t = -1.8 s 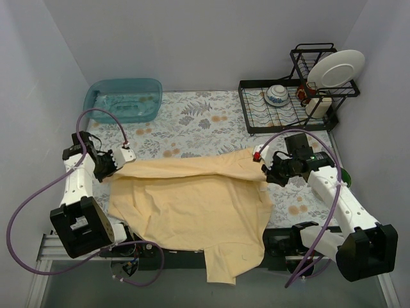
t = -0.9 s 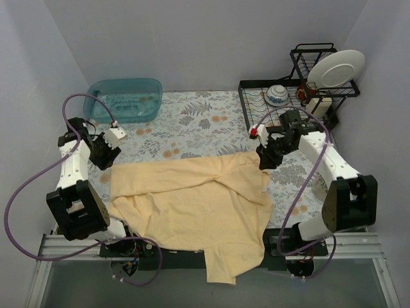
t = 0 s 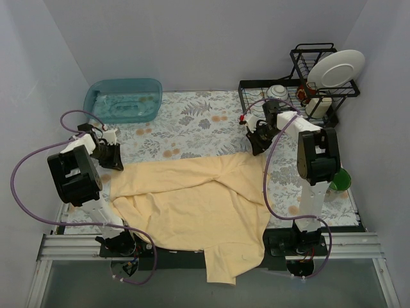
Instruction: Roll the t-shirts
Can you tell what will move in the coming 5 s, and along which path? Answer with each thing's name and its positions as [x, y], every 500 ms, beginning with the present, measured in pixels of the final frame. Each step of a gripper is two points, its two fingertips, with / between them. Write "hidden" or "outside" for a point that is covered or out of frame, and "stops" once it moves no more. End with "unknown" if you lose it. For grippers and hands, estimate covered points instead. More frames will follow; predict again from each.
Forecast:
pale yellow t-shirt: [195, 209] [194, 204] [192, 200] [192, 198] [192, 198] [192, 198] [192, 199] [192, 195] [192, 188] [192, 181] [192, 174]
robot's left gripper: [120, 169]/[123, 169] [116, 155]/[121, 155] [110, 153]/[116, 153] [114, 150]/[121, 149] [116, 152]/[123, 151] [114, 149]/[121, 148] [115, 151]/[123, 151] [110, 153]/[122, 152] [107, 155]/[122, 152] [106, 152]/[122, 148] [111, 156]/[121, 154]
robot's right gripper: [254, 154]/[256, 152] [255, 153]/[256, 152] [249, 154]/[251, 150] [231, 170]/[233, 163] [232, 169]/[233, 166] [229, 169]/[229, 168] [221, 191]/[220, 189] [241, 157]/[244, 152] [256, 151]/[261, 147] [259, 152]/[259, 151] [259, 152]/[259, 151]

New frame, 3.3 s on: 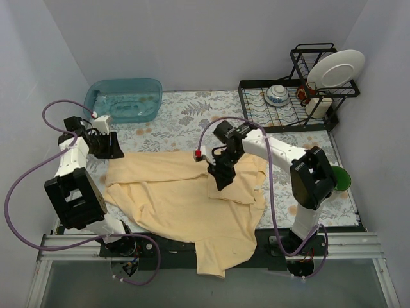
pale yellow t-shirt: [192, 199] [192, 192] [192, 185] [192, 178] [192, 171] [192, 164] [192, 157] [192, 150] [192, 143] [192, 135] [192, 128]
robot's left gripper: [116, 155]/[124, 155] [107, 153]/[122, 151] [107, 155]/[122, 152] [107, 154]/[121, 151] [116, 157]/[118, 156] [106, 131]/[108, 131] [90, 98]/[92, 98] [68, 68]/[70, 69] [42, 60]/[46, 61] [14, 60]/[19, 60] [123, 141]/[125, 141]
robot's right gripper: [218, 189]/[218, 185] [252, 150]/[256, 145] [258, 151]/[262, 148] [259, 152]/[259, 151] [259, 152]/[259, 151] [262, 128]/[262, 128] [276, 90]/[277, 90] [296, 69]/[296, 68] [328, 76]/[329, 75] [368, 75]/[369, 74] [277, 125]/[278, 125]

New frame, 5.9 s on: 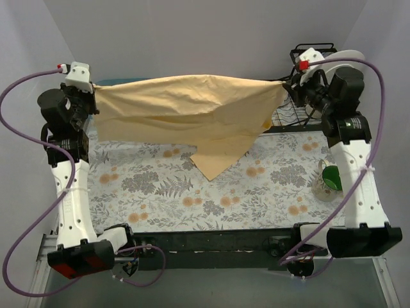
pale yellow t-shirt: [192, 116] [191, 121] [190, 126] [189, 131] [188, 136] [187, 141] [186, 146] [185, 151] [184, 156] [183, 161] [182, 166]
robot's left gripper: [90, 87]/[93, 87] [35, 64]/[39, 64] [41, 60]/[45, 61] [130, 156]/[131, 156] [123, 138]/[125, 138] [107, 124]/[124, 126] [123, 152]/[133, 153] [124, 174]/[129, 175] [107, 167]/[117, 168] [139, 142]/[151, 143] [194, 164]/[202, 168]
robot's right gripper: [285, 82]/[285, 82] [322, 76]/[323, 75] [327, 70]/[328, 69] [263, 133]/[264, 132] [263, 128]/[263, 128] [261, 125]/[268, 122] [253, 156]/[257, 149] [259, 180]/[260, 175] [262, 186]/[262, 182] [248, 152]/[249, 146] [250, 153]/[253, 149]

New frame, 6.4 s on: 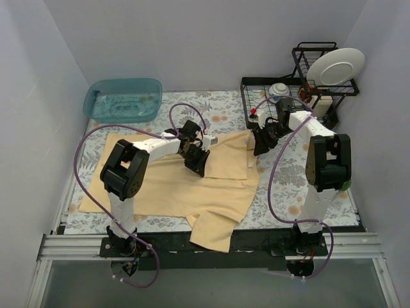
robot's right gripper: [254, 154]/[258, 151] [255, 163]/[257, 158] [248, 183]/[247, 176] [246, 181]/[245, 175] [244, 179]/[244, 178] [245, 178]/[245, 178] [244, 182]/[244, 182] [247, 186]/[247, 182] [245, 182]/[244, 178] [244, 175]/[244, 171] [244, 177]/[243, 172]

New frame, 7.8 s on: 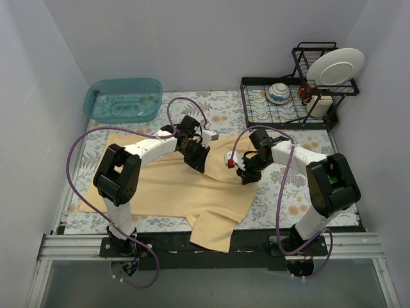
pale yellow t-shirt: [178, 181] [177, 180] [177, 179] [176, 178] [175, 178] [175, 177] [174, 176] stops
robot's left gripper: [203, 171]/[204, 172] [203, 171]/[204, 172] [204, 171]/[205, 172] [202, 172]/[203, 173] [196, 169]/[201, 173] [161, 144]/[170, 145] [134, 146]/[142, 146] [118, 141]/[126, 141] [108, 136]/[117, 136] [110, 122]/[122, 123] [126, 152]/[138, 152]
robot's right gripper: [243, 183]/[242, 180] [241, 179]/[241, 179] [241, 183]/[241, 183] [238, 179]/[238, 179] [239, 147]/[239, 145] [248, 126]/[249, 125] [245, 145]/[246, 143] [242, 137]/[242, 135] [234, 128]/[235, 127] [235, 135]/[237, 127] [231, 180]/[229, 166]

